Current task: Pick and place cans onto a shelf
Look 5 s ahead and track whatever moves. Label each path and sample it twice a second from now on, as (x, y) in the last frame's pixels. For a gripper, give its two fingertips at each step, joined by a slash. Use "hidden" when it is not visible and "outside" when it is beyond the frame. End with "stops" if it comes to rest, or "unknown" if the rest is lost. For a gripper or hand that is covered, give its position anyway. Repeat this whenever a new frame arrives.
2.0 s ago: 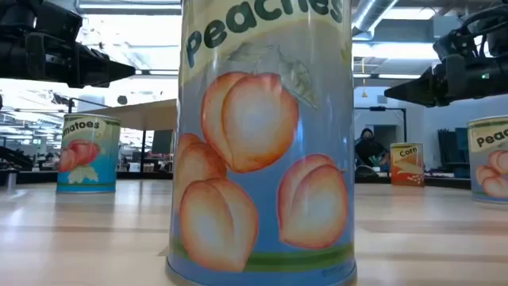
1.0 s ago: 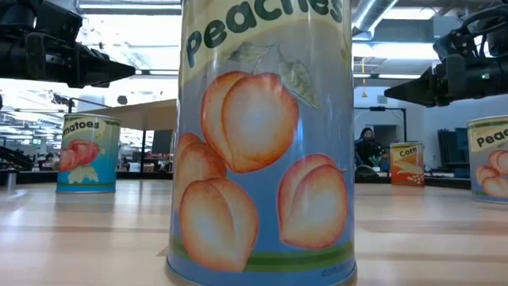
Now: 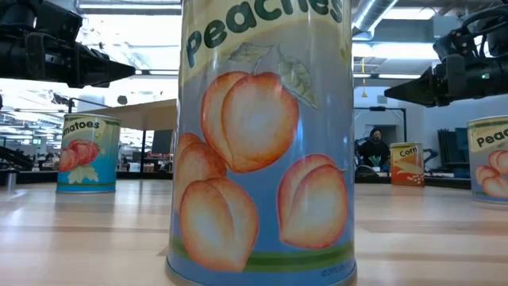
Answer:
robot's left gripper: (133, 72)/(133, 72) (133, 68)/(133, 68) (119, 8)/(119, 8) outside outside (262, 51)/(262, 49) (271, 100)/(270, 100) (269, 115)/(268, 117) (255, 47)/(255, 46) outside (181, 43)/(181, 43)

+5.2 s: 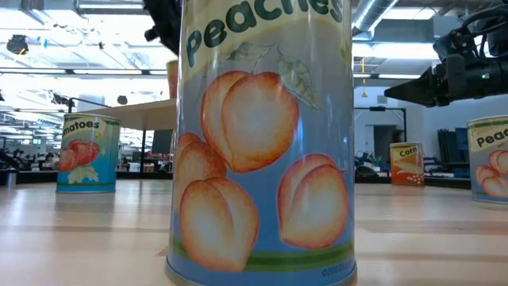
robot's left gripper: (187, 65)/(187, 65) (222, 77)/(222, 77) (242, 68)/(242, 68) (247, 64)/(247, 64) (249, 67)/(249, 67) (238, 76)/(238, 76) (220, 76)/(220, 76) (220, 76)/(220, 76) (216, 70)/(218, 69) (213, 33)/(214, 32) outside

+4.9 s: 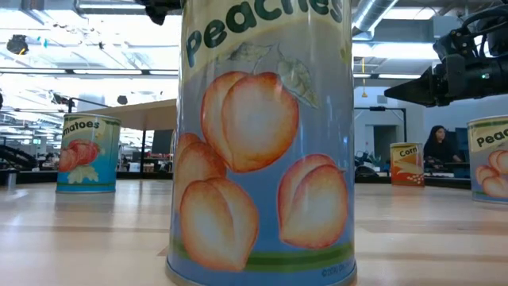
robot's left gripper: (199, 1)/(199, 1) (172, 8)/(171, 8) (166, 30)/(166, 30) (170, 33)/(169, 33) (170, 34)/(169, 33) (169, 39)/(169, 39) (169, 41)/(169, 40) (170, 39)/(170, 39) (170, 40)/(169, 40) (169, 46)/(169, 45) (169, 45)/(169, 44)
robot's right gripper: (385, 95)/(385, 95) (385, 94)/(385, 95) (381, 67)/(381, 67) (347, 101)/(348, 103) (313, 127)/(319, 128) (304, 146)/(309, 143) (310, 141)/(310, 141) (305, 65)/(305, 65) (263, 31)/(264, 31) (251, 54)/(252, 54) (242, 61)/(242, 62)

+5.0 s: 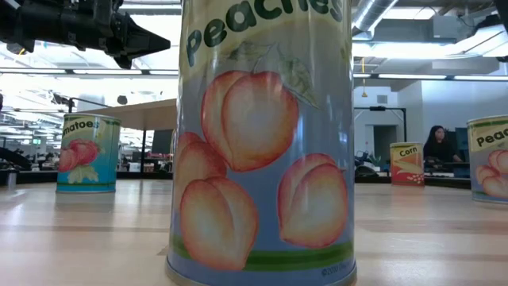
tomatoes can: (88, 153) (88, 153) (88, 153) (88, 153) (88, 153) (88, 153) (88, 153) (88, 153) (88, 153) (89, 153) (92, 142)
robot's left gripper: (169, 45)/(169, 44) (169, 45)/(169, 45) (169, 45)/(169, 45) (169, 45)/(169, 45) (169, 46)/(169, 45) (169, 46)/(169, 45) (169, 50)/(169, 50) (163, 23)/(163, 23) (116, 48)/(115, 46) (93, 113)/(82, 112) (97, 127)/(90, 128)
robot's right gripper: (242, 61)/(242, 62) (235, 55)/(236, 55) (235, 56)/(236, 56) (233, 63)/(234, 64) (230, 66)/(232, 67) (232, 52)/(236, 52) (283, 31)/(283, 31) (292, 42)/(292, 42) (312, 30)/(312, 30) stops

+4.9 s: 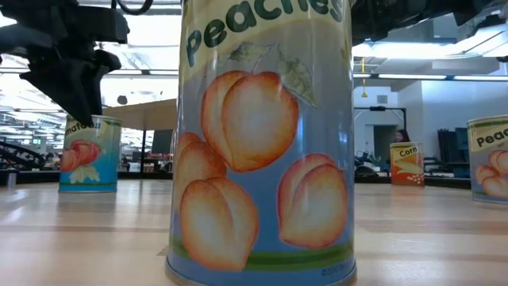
tomatoes can: (90, 153) (100, 94) (144, 44) (170, 69) (172, 88) (178, 93) (176, 95) (177, 95) (178, 96) stops
robot's left gripper: (97, 124)/(89, 126) (86, 68)/(86, 68) (129, 15)/(129, 15) (162, 47)/(162, 47) (166, 69)/(166, 69) (173, 74)/(173, 74) (171, 75)/(171, 75) (172, 75)/(172, 75) (174, 75)/(174, 75) (179, 81)/(179, 81) (177, 81)/(177, 81)

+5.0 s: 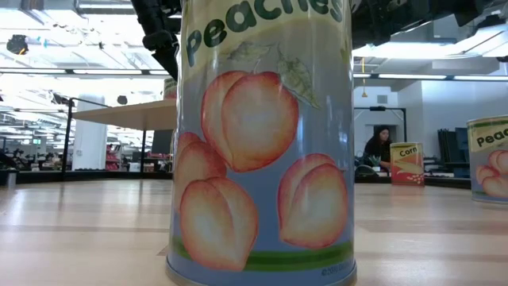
peaches can: (502, 159) (502, 159) (502, 159) (502, 159) (502, 159) (502, 159) (503, 159) (503, 159) (504, 159) (501, 159) (489, 160)
robot's left gripper: (177, 81)/(177, 81) (177, 81)/(177, 81) (178, 78)/(177, 78) (178, 45)/(178, 44) (174, 13)/(174, 13) (168, 18)/(168, 18) (165, 15)/(165, 15) (165, 15)/(165, 15) (163, 18)/(163, 18) (163, 19)/(163, 19) (162, 32)/(162, 32)
robot's right gripper: (315, 38)/(315, 38) (315, 38)/(315, 38) (315, 38)/(315, 38) (315, 38)/(315, 38) (328, 58)/(328, 59) (437, 74)/(433, 76) (506, 104)/(493, 106) (506, 125)/(500, 123) (499, 104)/(492, 105) outside/(500, 125) (466, 102)/(465, 102)

